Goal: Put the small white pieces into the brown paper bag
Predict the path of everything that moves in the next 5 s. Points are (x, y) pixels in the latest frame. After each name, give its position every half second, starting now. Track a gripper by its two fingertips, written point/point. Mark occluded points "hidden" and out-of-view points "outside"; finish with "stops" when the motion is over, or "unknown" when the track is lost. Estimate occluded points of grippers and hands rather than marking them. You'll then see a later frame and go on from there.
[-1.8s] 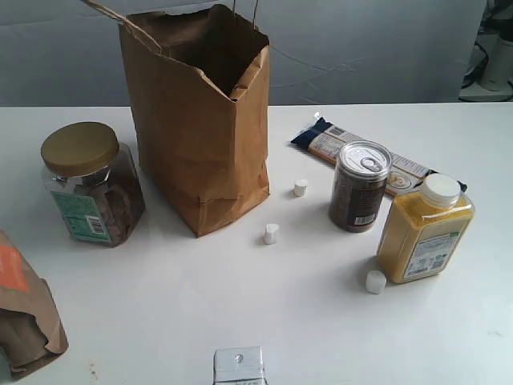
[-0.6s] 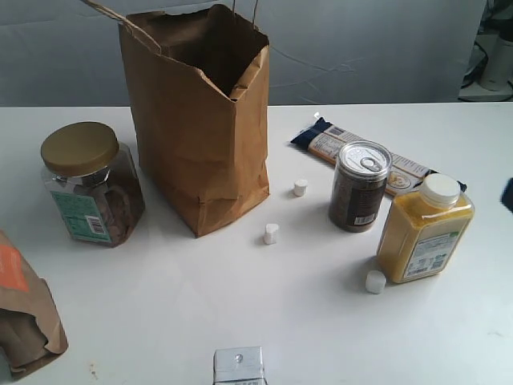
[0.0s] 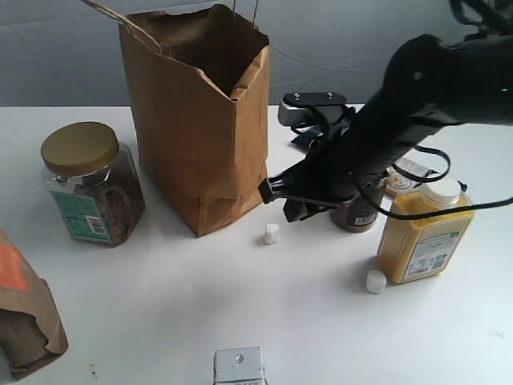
small white marshmallow: (272, 233) (272, 233) (274, 233) (253, 236) (215, 145) hidden hidden hidden hidden hidden hidden
robot's right gripper: (290, 213)/(296, 212) (263, 225)/(294, 219) (260, 228)/(289, 225) (258, 235)/(262, 235) (198, 176)/(202, 174) outside (196, 8)/(215, 8) (187, 22)/(231, 25) (268, 122)/(268, 122) (314, 241)/(315, 241) (337, 263)/(338, 263)

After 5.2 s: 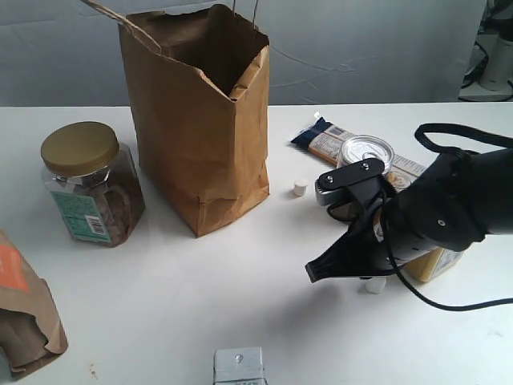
small white marshmallow: (375, 282) (375, 282) (375, 282) hidden hidden hidden hidden (187, 38) (182, 56) hidden hidden
yellow bottle with white cap: (438, 226) (439, 226) (449, 226) stops
robot's right gripper: (349, 263)/(349, 262) (338, 267)/(369, 257) (357, 271)/(390, 260) (360, 283)/(390, 273) (371, 276)/(374, 275) (301, 193)/(304, 192) outside (191, 15)/(194, 15) (188, 23)/(228, 24) (293, 142)/(293, 142) (300, 185)/(303, 185)

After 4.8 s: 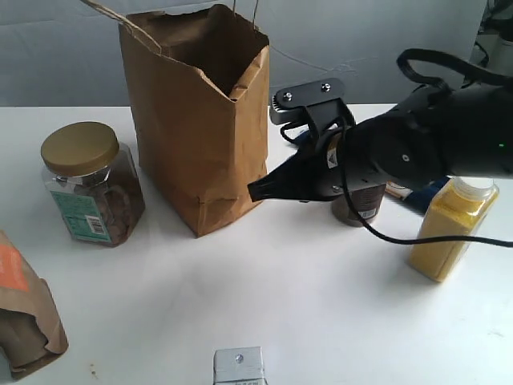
dark can with silver lid: (362, 181) (355, 168) (343, 160) (331, 153) (324, 148) stops
robot's right gripper: (288, 183)/(288, 183) (292, 176)/(320, 171) (279, 178)/(306, 175) (282, 191)/(303, 189) (300, 227)/(304, 226) (234, 98)/(239, 98) outside (179, 29)/(220, 33) (201, 39)/(224, 40) (268, 104)/(268, 104) (407, 155)/(407, 155)

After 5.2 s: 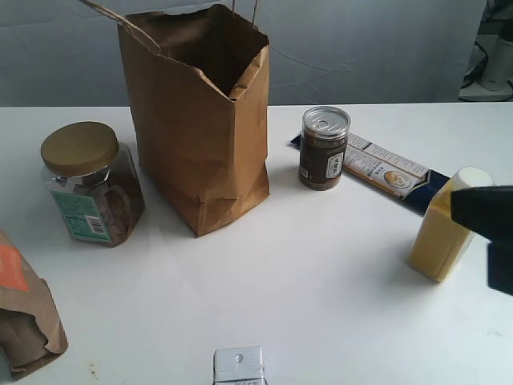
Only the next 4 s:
robot's right gripper: (454, 205)/(454, 205) outside outside outside outside outside outside outside outside

